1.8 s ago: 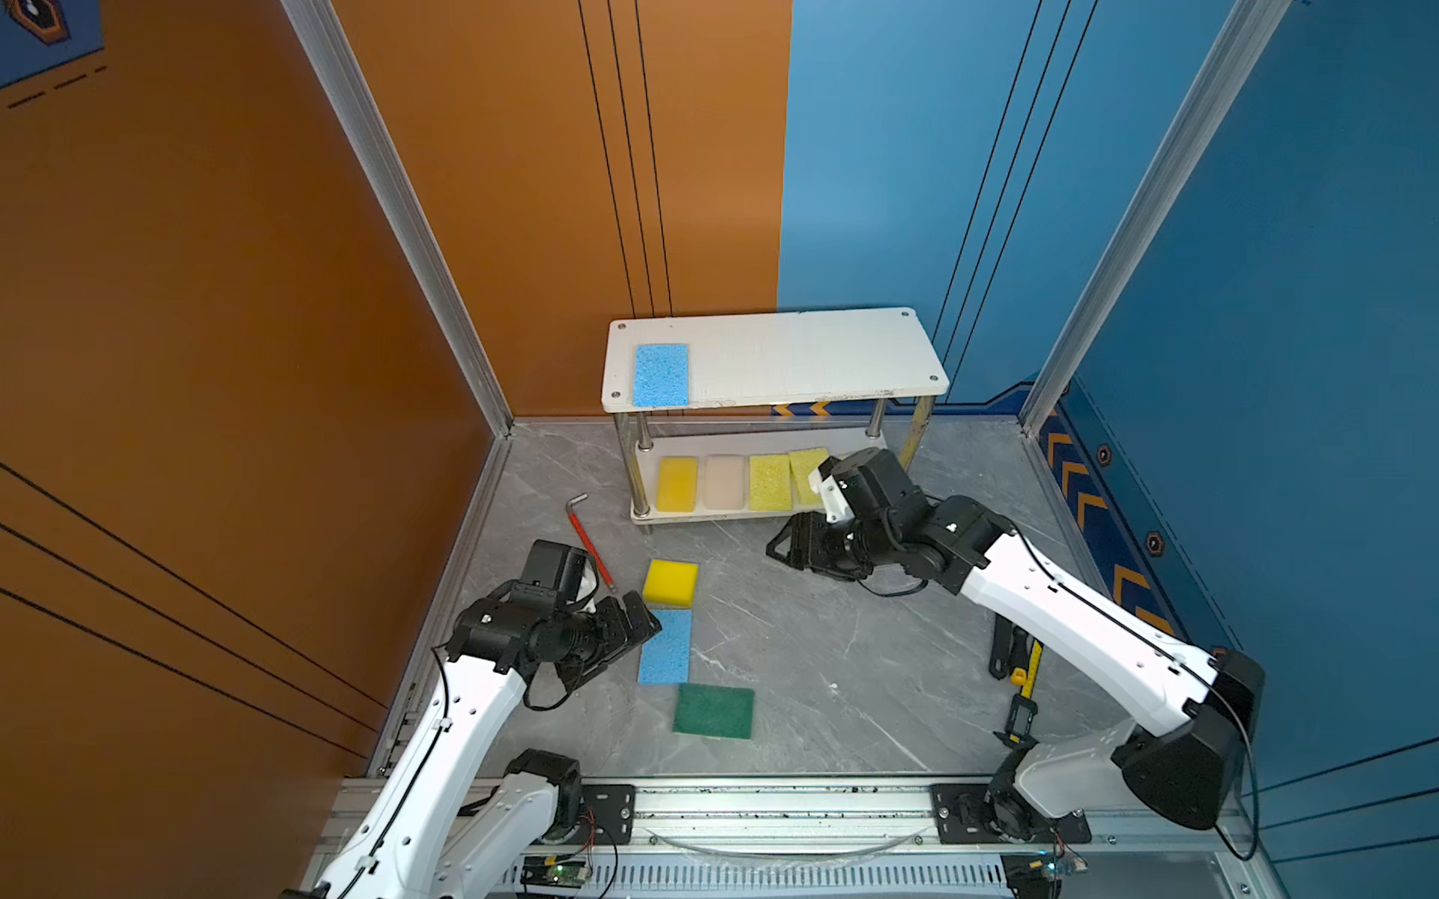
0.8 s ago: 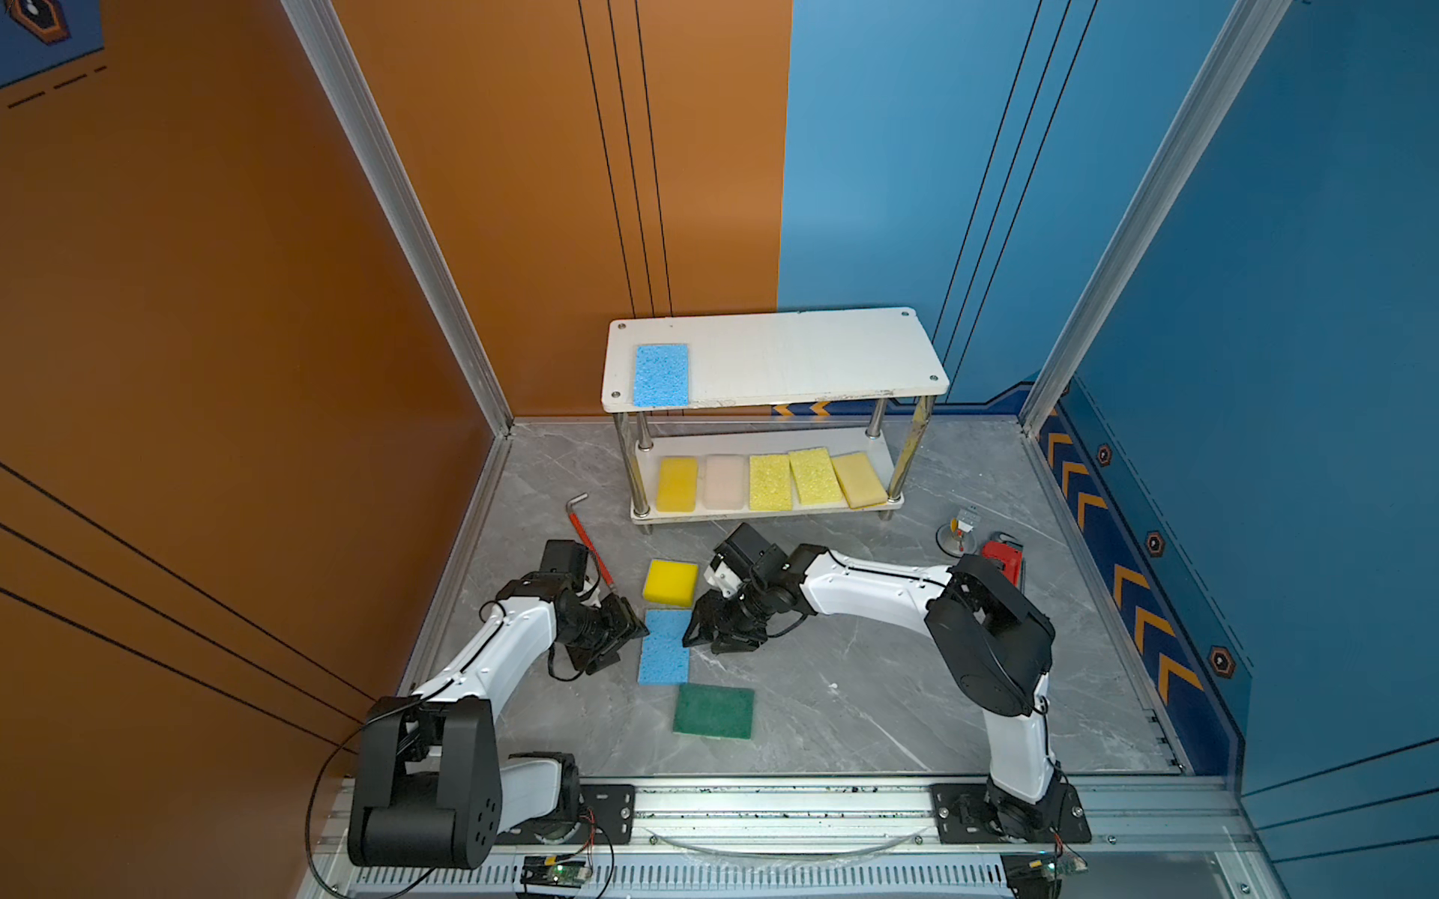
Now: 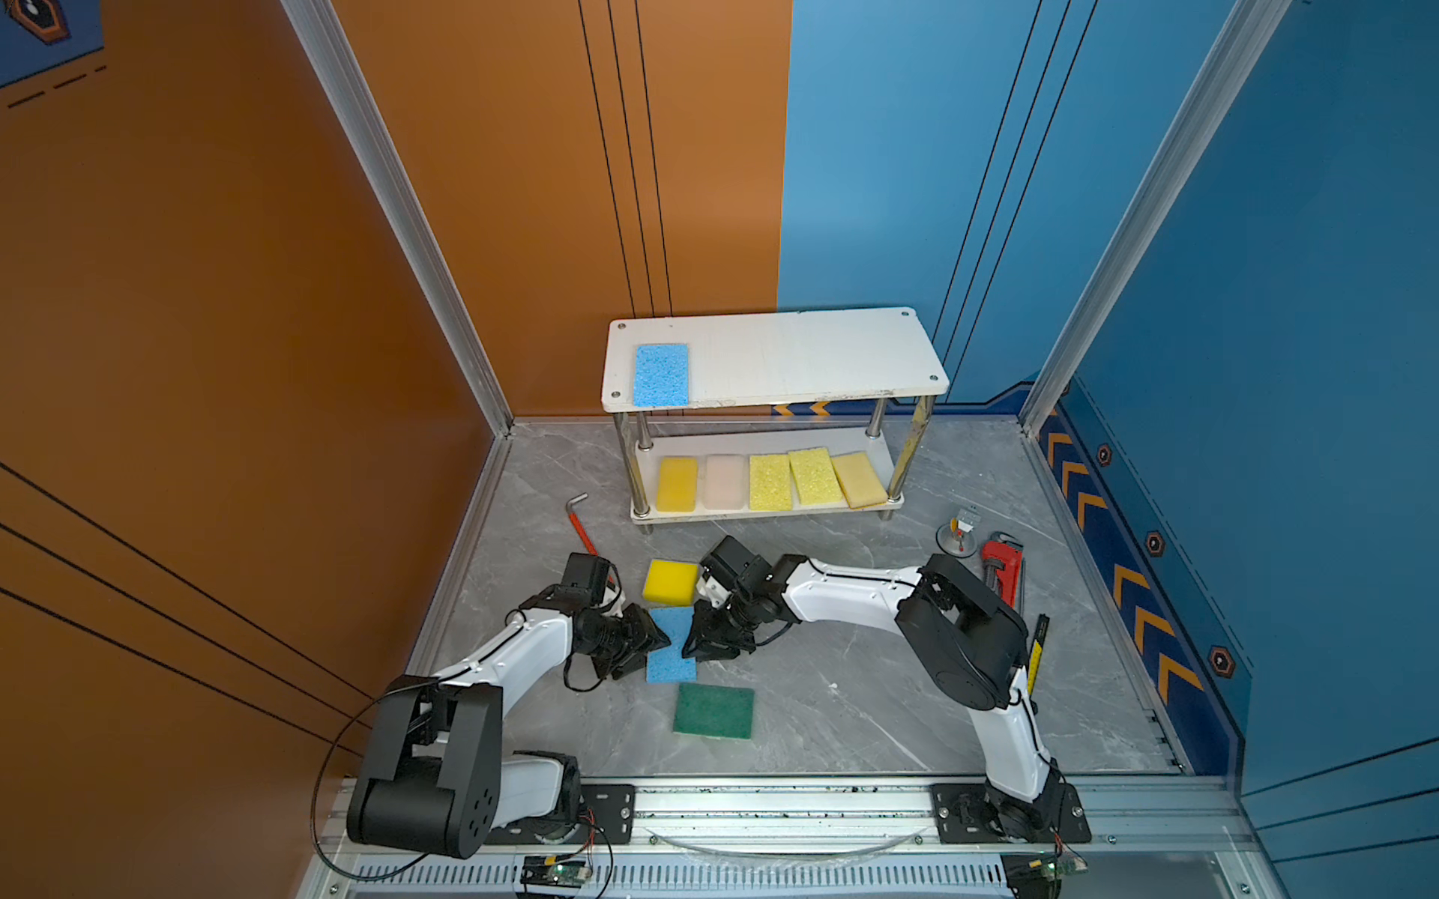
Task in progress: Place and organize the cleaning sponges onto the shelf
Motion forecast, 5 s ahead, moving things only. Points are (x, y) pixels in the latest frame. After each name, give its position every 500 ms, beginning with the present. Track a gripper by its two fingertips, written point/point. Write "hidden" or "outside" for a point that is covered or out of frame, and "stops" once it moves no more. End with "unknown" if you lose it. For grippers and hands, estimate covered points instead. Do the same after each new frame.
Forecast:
blue sponge: (672, 645) (677, 641) (699, 642) (726, 645) (726, 645) (726, 645) (726, 638) (739, 584) (740, 548) (734, 523) (728, 497)
robot's left gripper: (649, 657)/(668, 639) (657, 656)/(673, 641) (648, 658)/(677, 625) (660, 645)/(693, 607) (658, 658)/(689, 617) (652, 670)/(682, 627) (651, 670)/(681, 626) (678, 595)/(709, 562) (719, 540)/(736, 522) (727, 525)/(728, 524) (711, 463)/(711, 462)
robot's right gripper: (684, 654)/(696, 657) (699, 648)/(701, 648) (715, 630)/(716, 630) (735, 623)/(745, 625) (740, 635)/(765, 631) (734, 649)/(753, 644) (743, 644)/(744, 644) (762, 583)/(764, 583) (756, 570)/(757, 570) (746, 564)/(766, 567) (771, 498)/(793, 521)

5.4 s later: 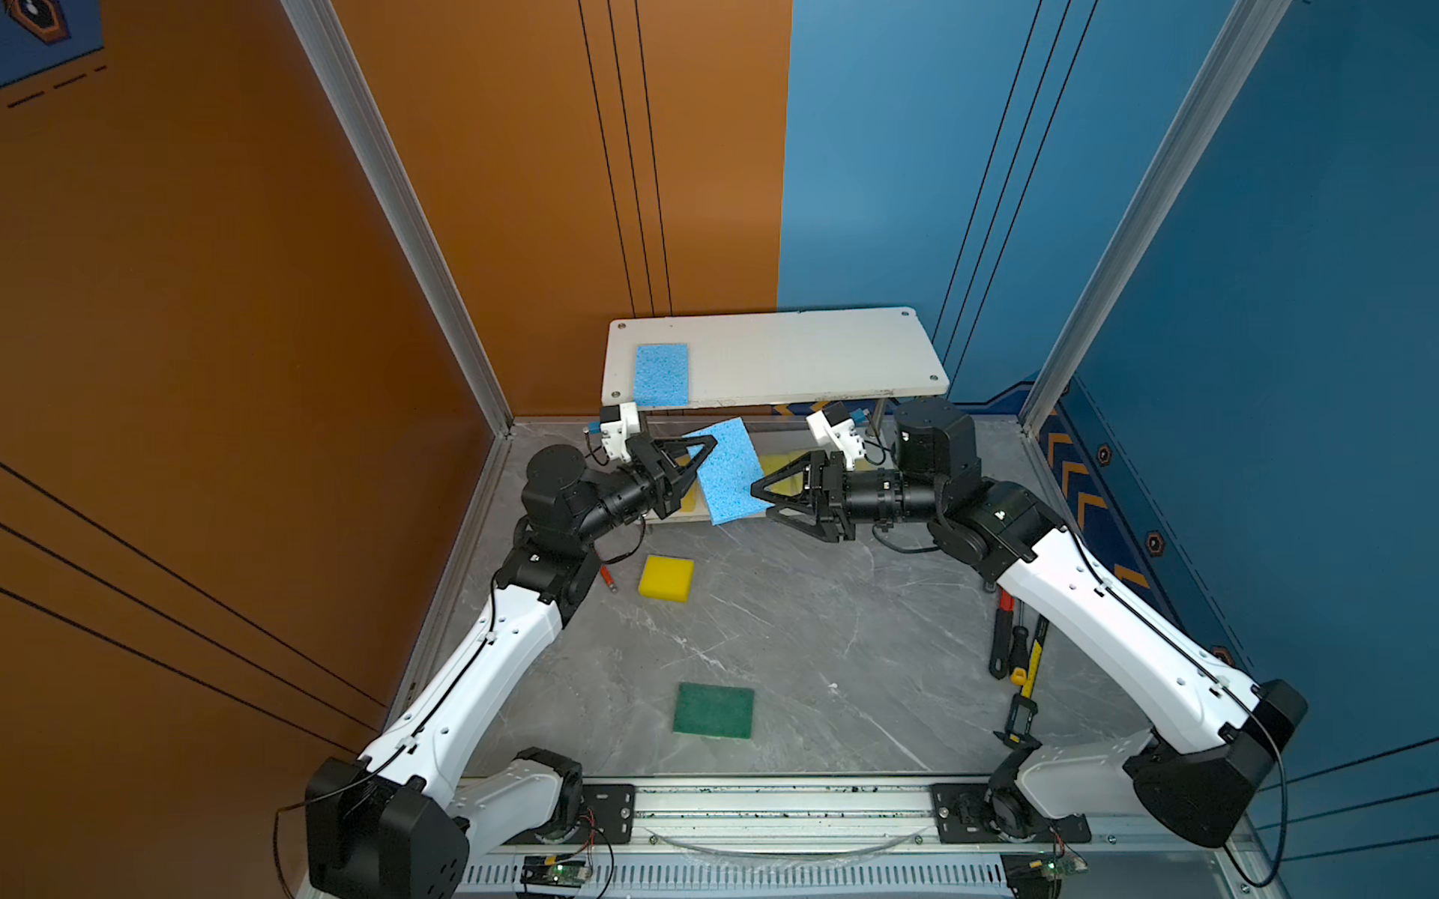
blue sponge: (728, 470) (728, 467) (728, 467) (732, 466) (745, 418) (739, 359) (726, 353) (722, 364) stops
robot's left gripper: (713, 442)/(713, 441) (711, 440)/(711, 438) (712, 440)/(712, 439) (714, 442)/(714, 438) (696, 467)/(699, 428) (617, 546)/(644, 503) (600, 564)/(626, 517) stops
robot's right gripper: (752, 491)/(766, 512) (752, 490)/(767, 513) (743, 487)/(757, 507) (747, 492)/(752, 499) (763, 453)/(765, 457) (744, 366)/(746, 371) (733, 370)/(735, 374) (723, 367)/(730, 383) (725, 359)/(739, 388) (724, 367)/(744, 399) (732, 395)/(758, 424)

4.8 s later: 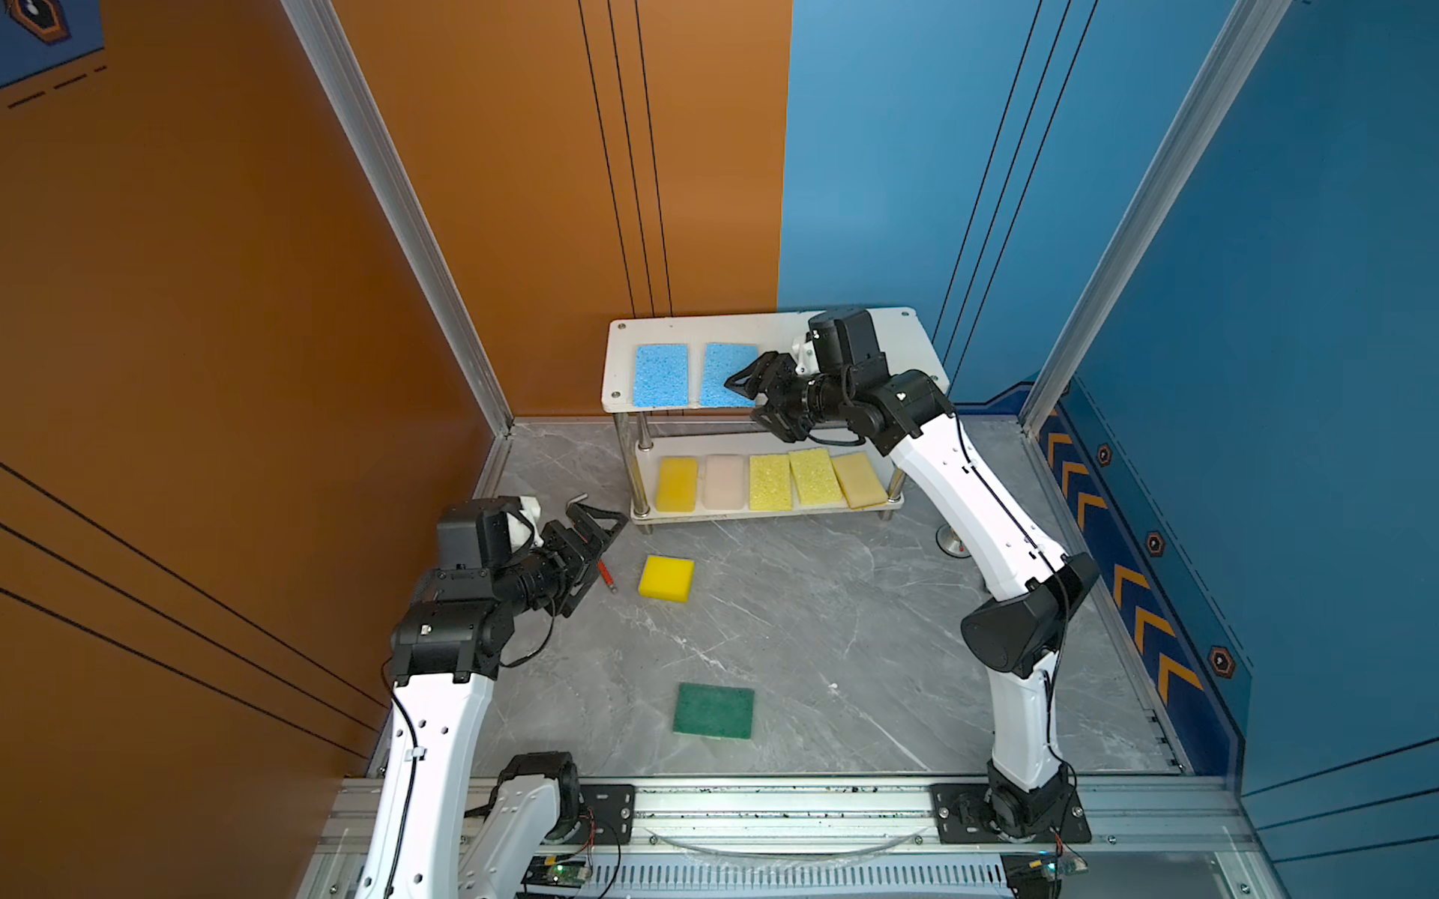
robot's left gripper: (597, 565)/(623, 518) (597, 565)/(622, 517) (597, 565)/(622, 517) (597, 565)/(622, 517) (598, 565)/(623, 517) (601, 568)/(629, 521) (629, 593)/(663, 551) (629, 619)/(660, 573) (634, 638)/(665, 591) stops
robot's right gripper: (728, 383)/(752, 413) (733, 398)/(760, 426) (743, 413)/(768, 435) (736, 415)/(760, 437) (735, 407)/(756, 429) (741, 449)/(768, 469) (755, 561)/(804, 568) (737, 702)/(765, 662) (726, 709)/(744, 669) (725, 709)/(743, 674) (728, 708)/(742, 681)

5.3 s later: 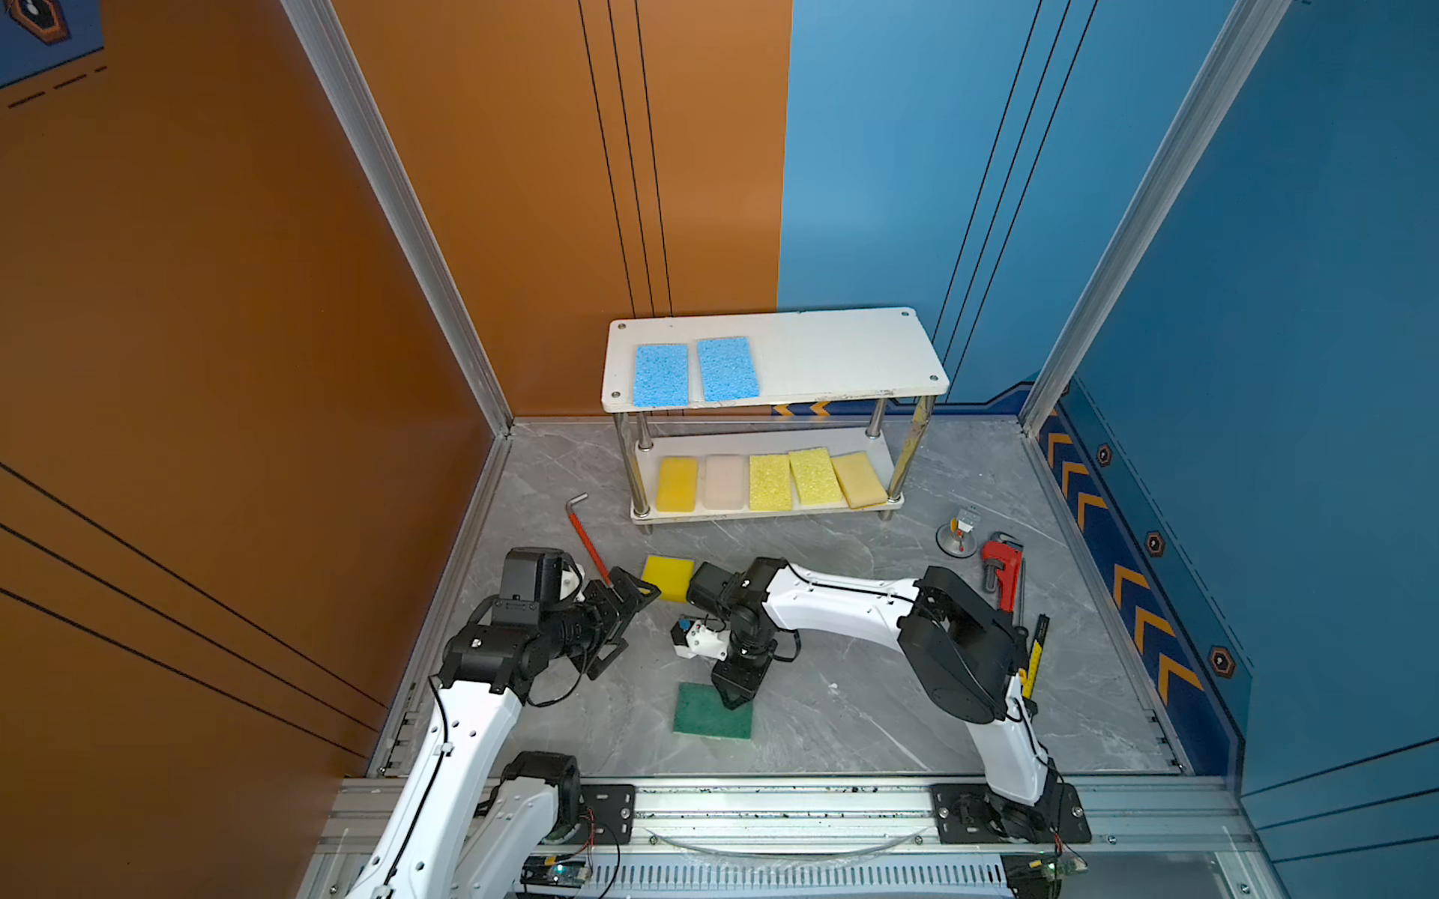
green scouring sponge: (713, 710) (711, 712) (735, 672) (794, 573) (780, 554) (769, 536) (771, 532) (767, 506) (763, 459) (766, 442) (764, 441)
robot's left gripper: (627, 637)/(657, 589) (627, 638)/(656, 589) (626, 632)/(656, 585) (690, 585)/(719, 548) (744, 532)/(770, 501) (760, 510)/(775, 492) (764, 502)/(768, 497) (750, 492)/(753, 487) (748, 424)/(749, 418) stops
robot's right gripper: (730, 706)/(738, 690) (734, 698)/(735, 697) (760, 662)/(761, 661) (818, 583)/(819, 583) (812, 543)/(813, 544) (794, 550)/(795, 550) (792, 548)/(793, 549) (802, 512)/(819, 526) (807, 449)/(813, 469) (791, 452)/(795, 471) (790, 460)/(792, 468)

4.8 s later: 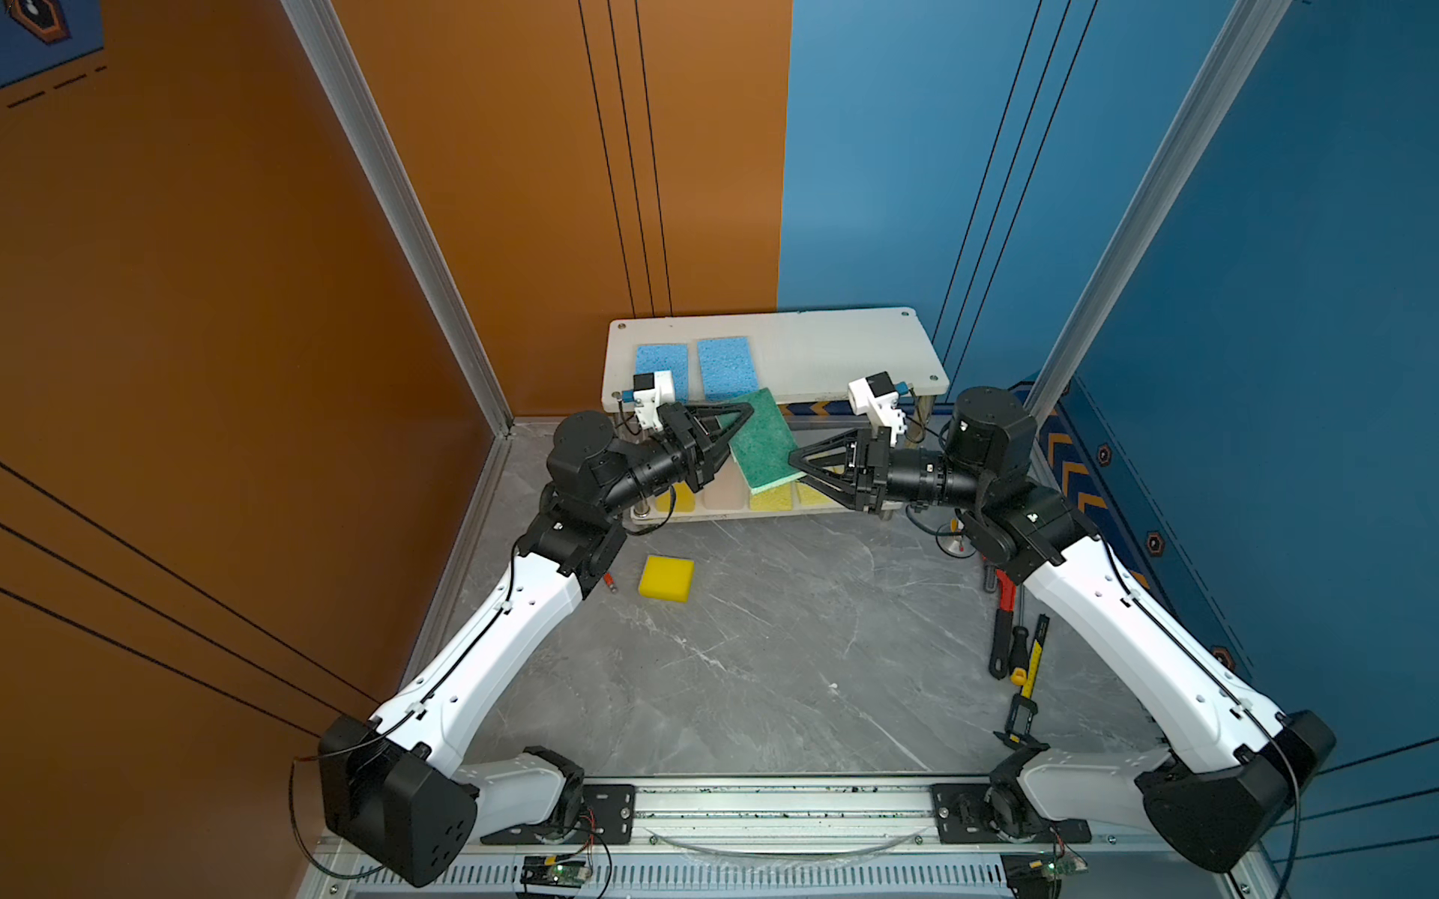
green scouring sponge: (764, 441) (764, 441) (806, 399) (812, 357) (794, 357) stops
robot's left gripper: (749, 415)/(749, 408) (749, 417)/(749, 405) (713, 444)/(721, 403) (667, 508)/(693, 467) (648, 521)/(672, 479) (639, 526)/(663, 484) (632, 532)/(655, 489) (632, 533)/(656, 488) (634, 532)/(658, 489) (634, 531)/(658, 488) (633, 545)/(659, 502)
robot's right gripper: (790, 459)/(792, 470) (790, 462)/(791, 466) (827, 426)/(828, 432) (826, 378)/(829, 384) (807, 372)/(811, 377) (803, 370)/(806, 375) (797, 361)/(805, 372) (803, 359)/(814, 378) (808, 366)/(828, 385) (808, 373)/(836, 386) (812, 439)/(843, 444)

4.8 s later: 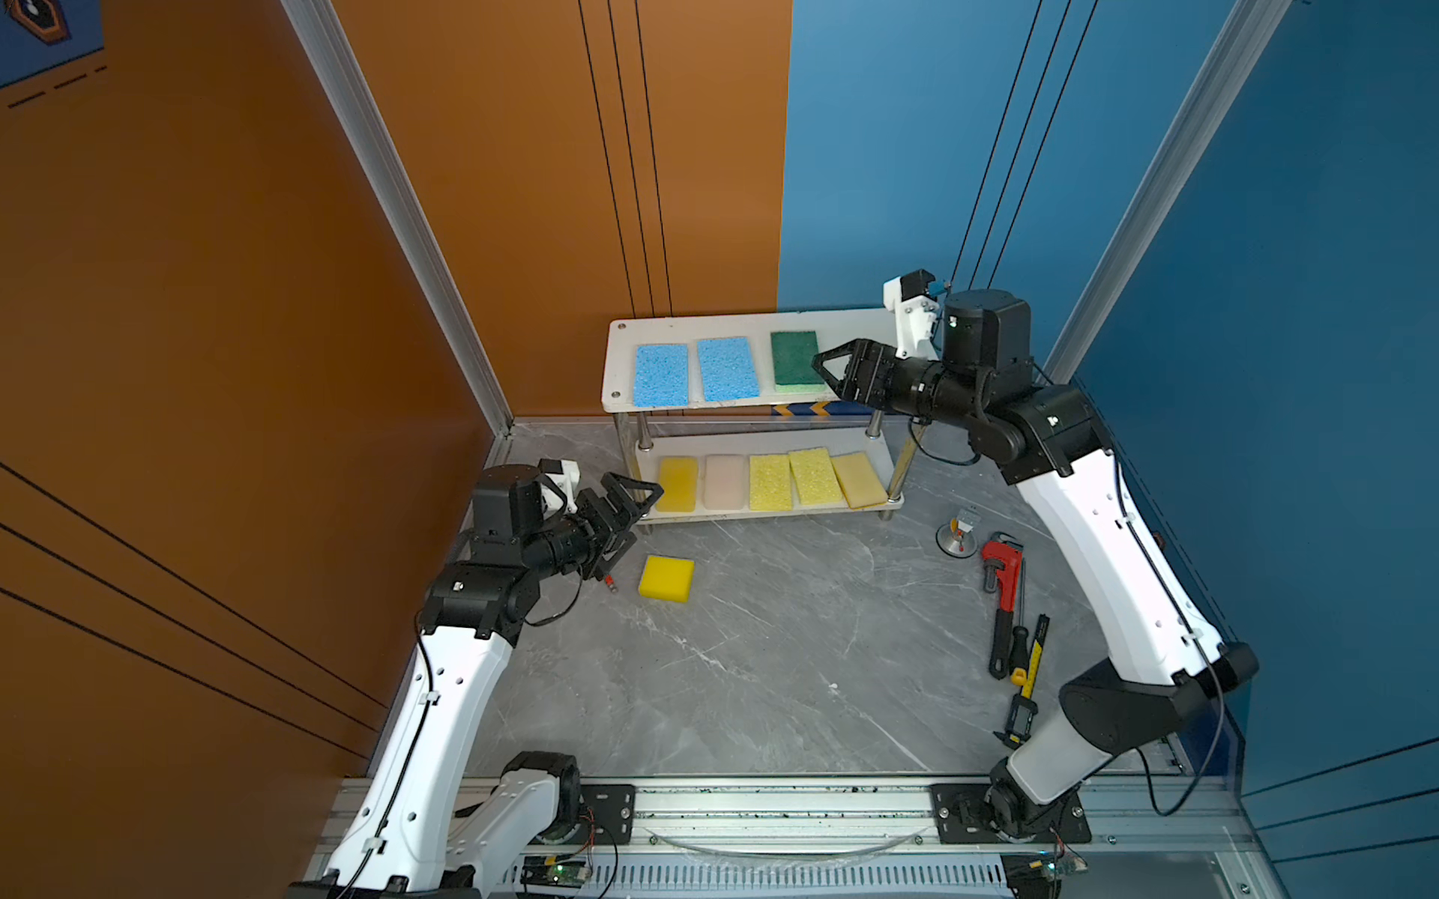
thick yellow sponge: (666, 578) (666, 578) (666, 578) (666, 578) (666, 578) (666, 578) (668, 575) (710, 573) (815, 593) (836, 623) (829, 628)
robot's left gripper: (634, 532)/(658, 489) (632, 575)/(659, 531) (636, 623)/(662, 575) (627, 629)/(651, 579) (620, 637)/(643, 585) (618, 639)/(641, 587) (618, 639)/(641, 588) (630, 629)/(660, 583) (715, 573)/(759, 549) (787, 594)/(828, 580) (796, 615)/(831, 604)
robot's right gripper: (814, 363)/(844, 372) (803, 572)/(835, 577) (730, 608)/(761, 617) (679, 591)/(708, 600) (680, 591)/(703, 599) (678, 580)/(695, 586) (684, 578)/(689, 580) (708, 576)/(712, 577) (847, 589)/(851, 588) (858, 626)/(863, 623) (844, 623)/(848, 620)

